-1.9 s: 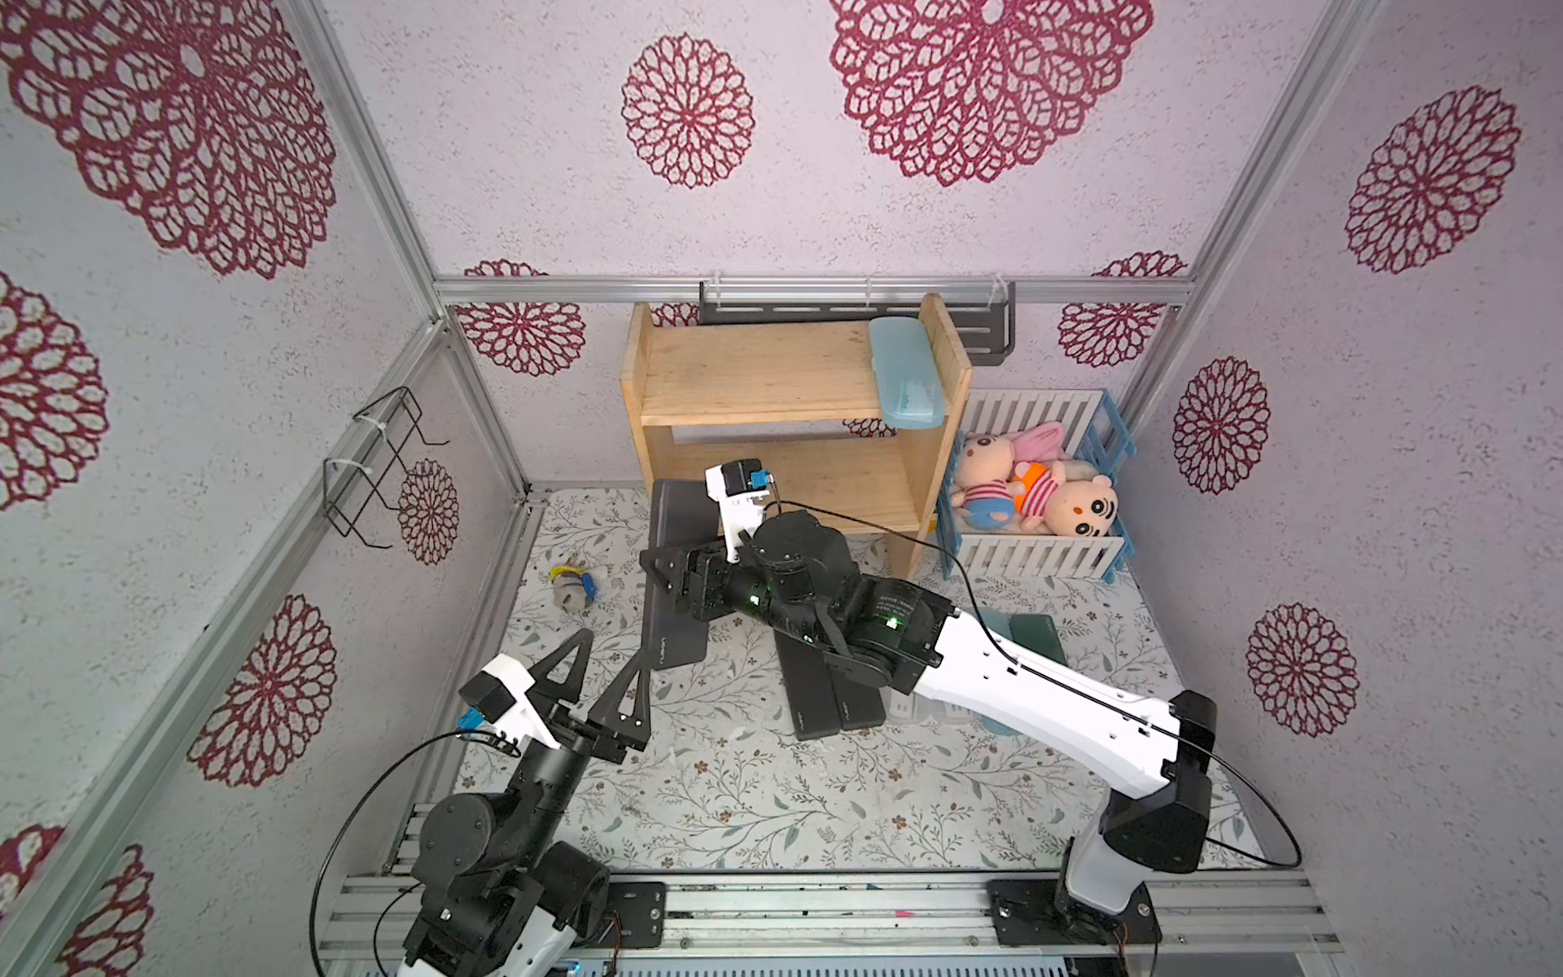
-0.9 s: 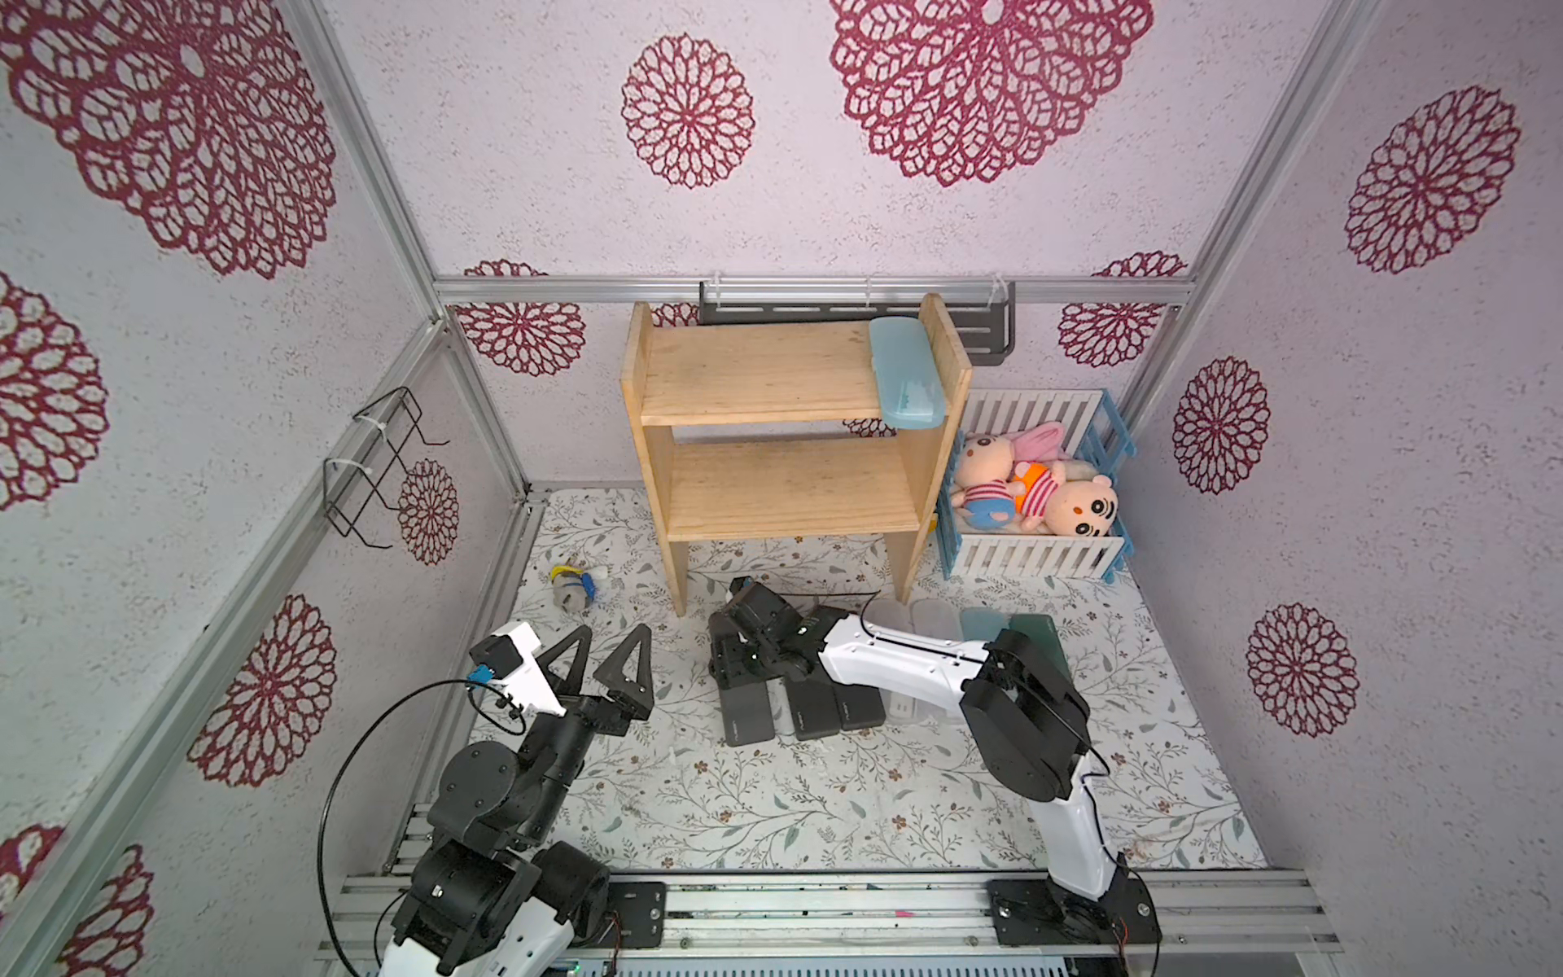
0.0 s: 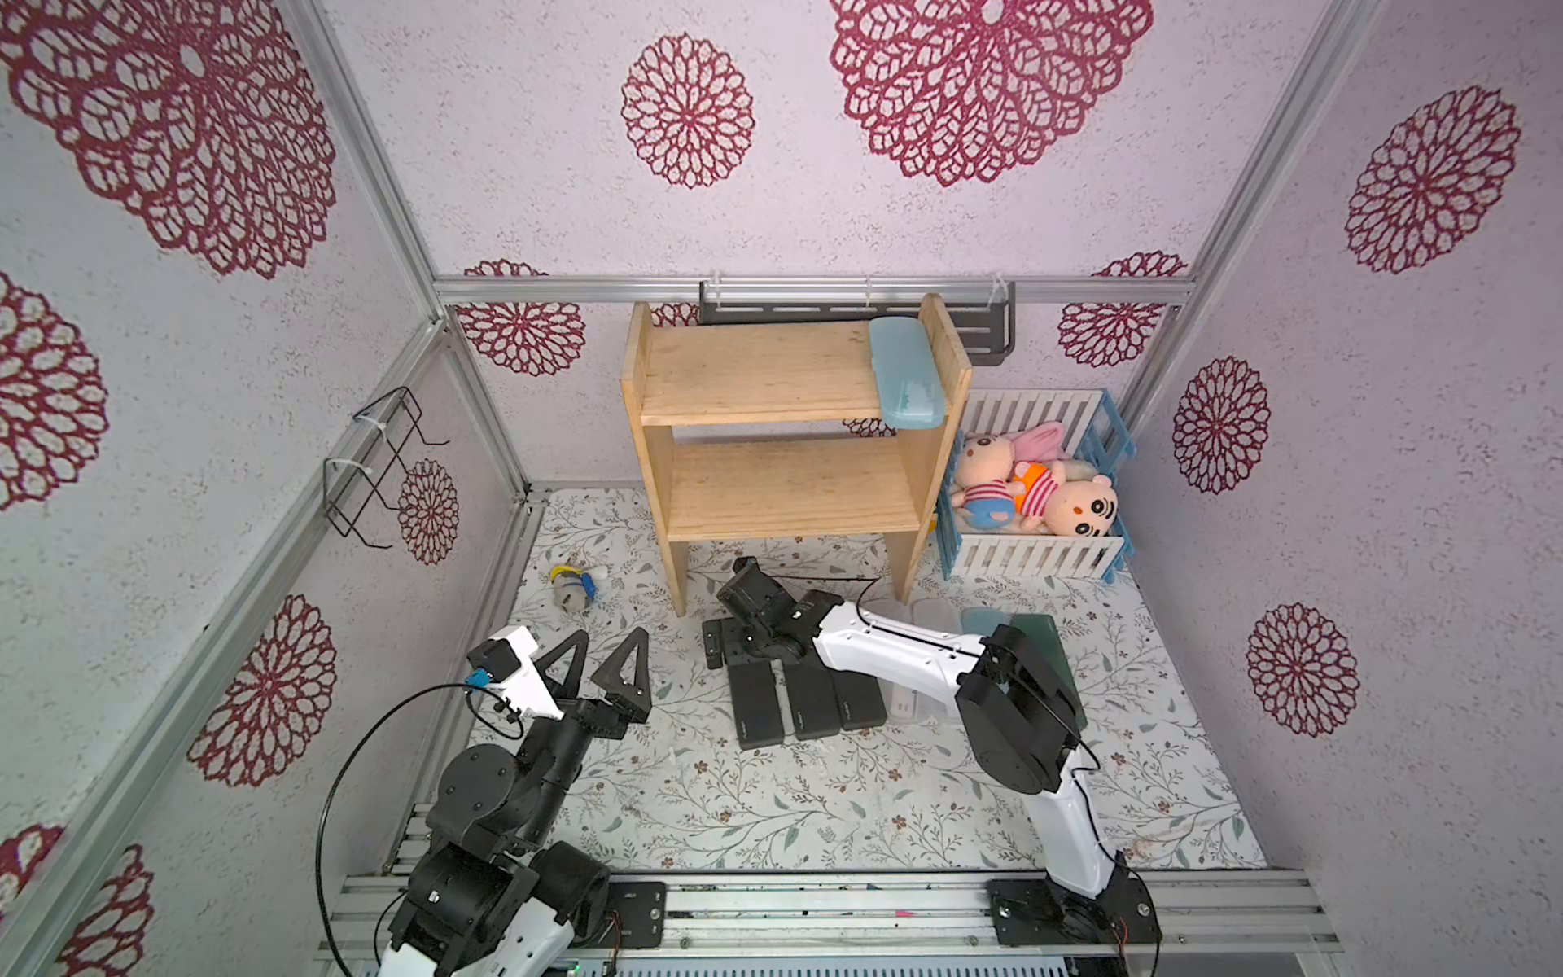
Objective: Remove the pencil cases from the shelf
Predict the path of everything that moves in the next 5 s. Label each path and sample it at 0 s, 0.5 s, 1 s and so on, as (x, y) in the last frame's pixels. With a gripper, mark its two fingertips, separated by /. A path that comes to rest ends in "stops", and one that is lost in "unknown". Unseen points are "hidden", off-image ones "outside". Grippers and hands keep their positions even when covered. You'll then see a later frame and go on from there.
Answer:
robot's left gripper: (587, 633)/(646, 631) (564, 640)/(624, 630) (564, 642)/(624, 630) (657, 560)/(698, 540) (792, 467)/(830, 434) (820, 434)/(858, 396) (870, 424)/(908, 384) (892, 423)/(922, 389) (901, 421)/(920, 397) (908, 415)/(916, 403) (906, 421)/(906, 421)
robot's right gripper: (706, 647)/(764, 638) (658, 682)/(714, 668) (674, 682)/(730, 668) (776, 602)/(836, 599) (947, 628)/(1005, 646) (951, 636)/(1008, 654) stops

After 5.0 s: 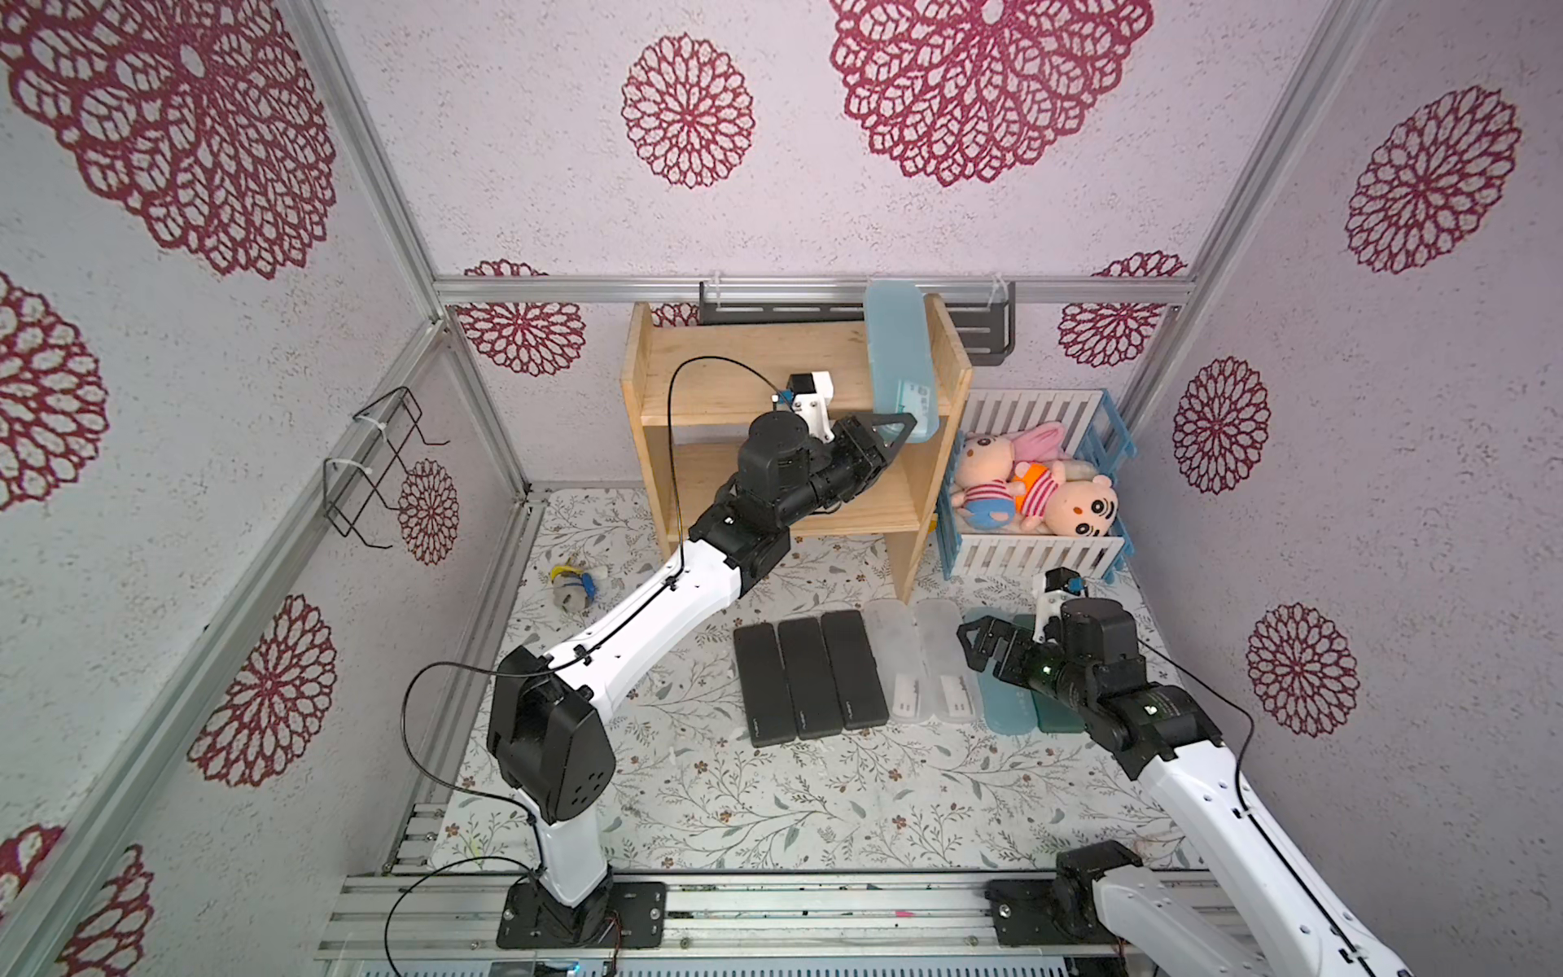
light blue pencil case: (901, 359) (811, 427) (681, 540) (650, 579) (646, 595) (673, 622) (722, 680) (702, 688) stops
robot's left gripper: (906, 421)/(906, 421) (814, 507)/(815, 507) (692, 626)/(693, 626) (665, 664)/(666, 664) (657, 676)/(658, 676) (607, 679)/(664, 673) (569, 654)/(635, 632) (584, 652)/(650, 632) (580, 653)/(648, 634) (615, 606)/(687, 595) (525, 593)/(594, 569)
robot's right gripper: (959, 631)/(1015, 649) (976, 582)/(1021, 594) (829, 559)/(868, 555) (660, 571)/(713, 554) (604, 594)/(659, 574) (640, 623)/(689, 606) (689, 680)/(736, 669) (672, 682)/(719, 673) (676, 677)/(734, 667) (782, 619)/(844, 610) (1013, 568)/(1078, 589)

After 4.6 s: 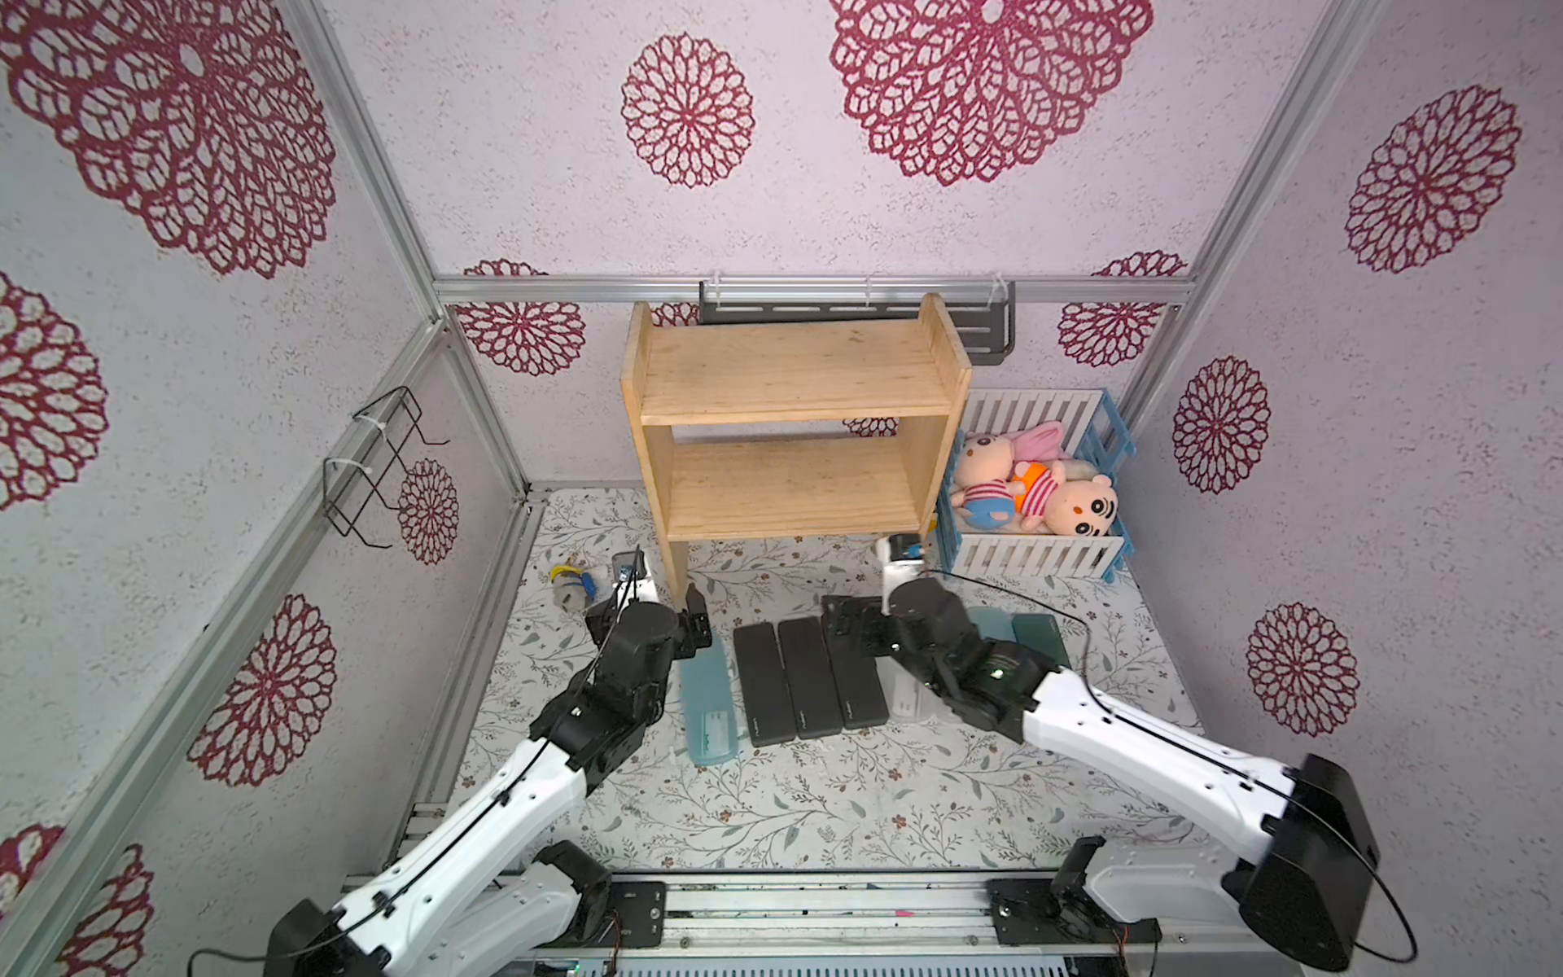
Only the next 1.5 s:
robot's left gripper: (618, 598)/(689, 588) (520, 600)/(588, 576) (514, 638)/(575, 613) (528, 617)/(588, 598)
robot's right gripper: (822, 603)/(884, 600) (1019, 571)/(1082, 594) (1004, 582)/(1065, 595) (982, 609)/(1043, 610)

